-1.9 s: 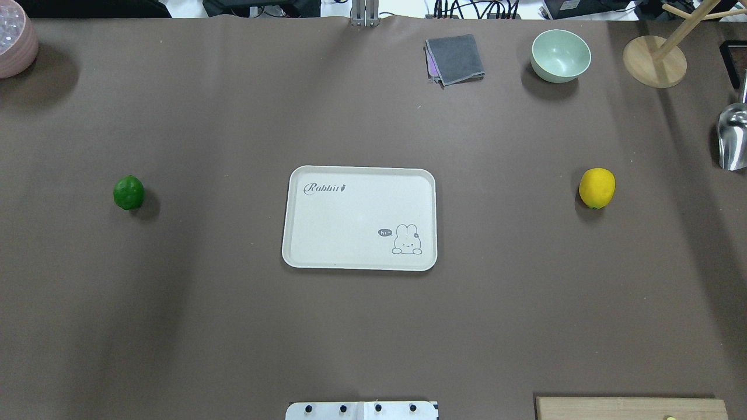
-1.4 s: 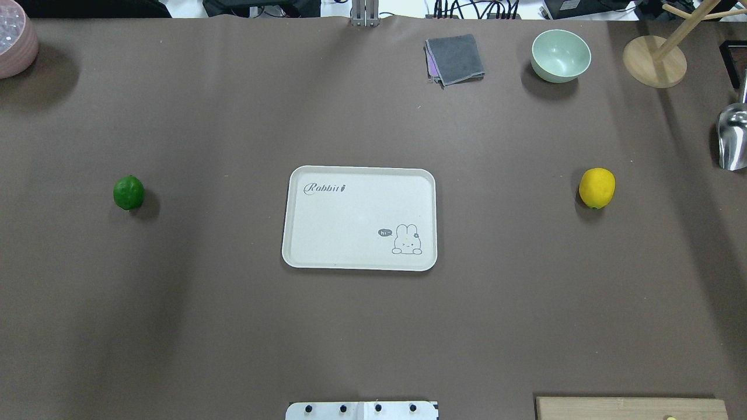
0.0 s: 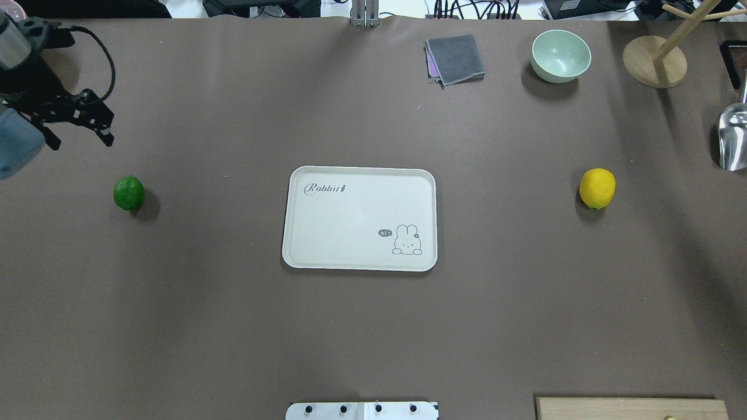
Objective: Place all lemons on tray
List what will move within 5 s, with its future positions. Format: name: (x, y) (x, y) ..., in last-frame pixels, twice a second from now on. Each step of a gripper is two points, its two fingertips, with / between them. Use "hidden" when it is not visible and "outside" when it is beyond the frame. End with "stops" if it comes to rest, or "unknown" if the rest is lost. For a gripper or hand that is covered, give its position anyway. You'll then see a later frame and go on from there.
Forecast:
green lemon: (128, 194) (128, 194) (128, 194) (128, 194) (133, 195) (135, 188) (124, 172) (119, 156) (153, 145) (186, 135) (213, 130)
yellow lemon: (596, 188) (596, 188) (596, 188) (596, 188) (596, 188) (597, 188) (594, 184) (581, 179) (526, 175) (472, 171) (438, 175)
robot's left gripper: (59, 146)/(109, 143) (93, 161)/(136, 161) (101, 177)/(141, 176) (112, 190)/(148, 188) (124, 195)/(148, 194) (128, 189)/(150, 188) (111, 173)/(135, 171) (106, 155)/(133, 153) (131, 137)/(159, 135) (177, 136)/(205, 132) (204, 130)/(232, 126)
robot's right gripper: outside (679, 140)/(725, 139) (619, 152)/(661, 150) (595, 170)/(634, 167) (585, 179)/(623, 178) (578, 183)/(617, 182) (577, 187)/(611, 186) (568, 172)/(596, 170) (518, 135)/(547, 134) (445, 152)/(475, 152) (410, 189)/(441, 187)

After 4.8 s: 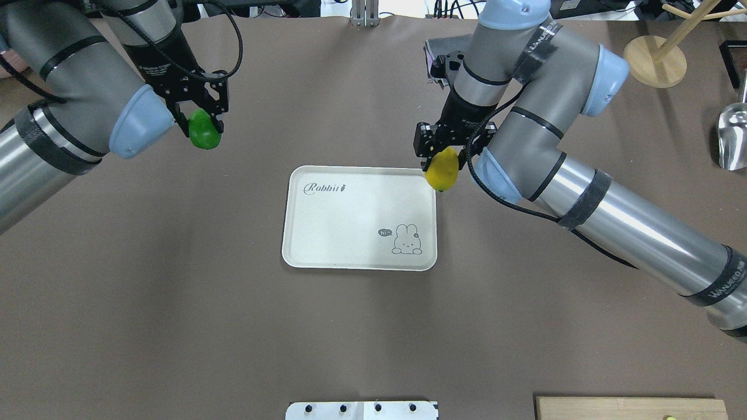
green lemon: (204, 129) (223, 131) (242, 132) (262, 139) (285, 162) (308, 185) (317, 199) (319, 205) (322, 208) stops
yellow lemon: (442, 169) (434, 182) (425, 195) (419, 204) stops
robot's left gripper: (197, 132)/(225, 129) (213, 134)/(241, 130) (237, 140)/(265, 135) (248, 140)/(276, 135) (273, 168)/(299, 163) (297, 190)/(321, 186) (313, 207)/(336, 203) (304, 209)/(347, 202) (231, 189)/(276, 183) (120, 166)/(167, 166) outside/(28, 182)
robot's right gripper: (419, 175)/(449, 173) (408, 202)/(438, 199) (405, 206)/(435, 201) (408, 189)/(448, 184) (440, 149)/(481, 148) (525, 110)/(566, 113) (612, 113)/(656, 117) (669, 133)/(714, 131) (736, 129)/outside outside outside

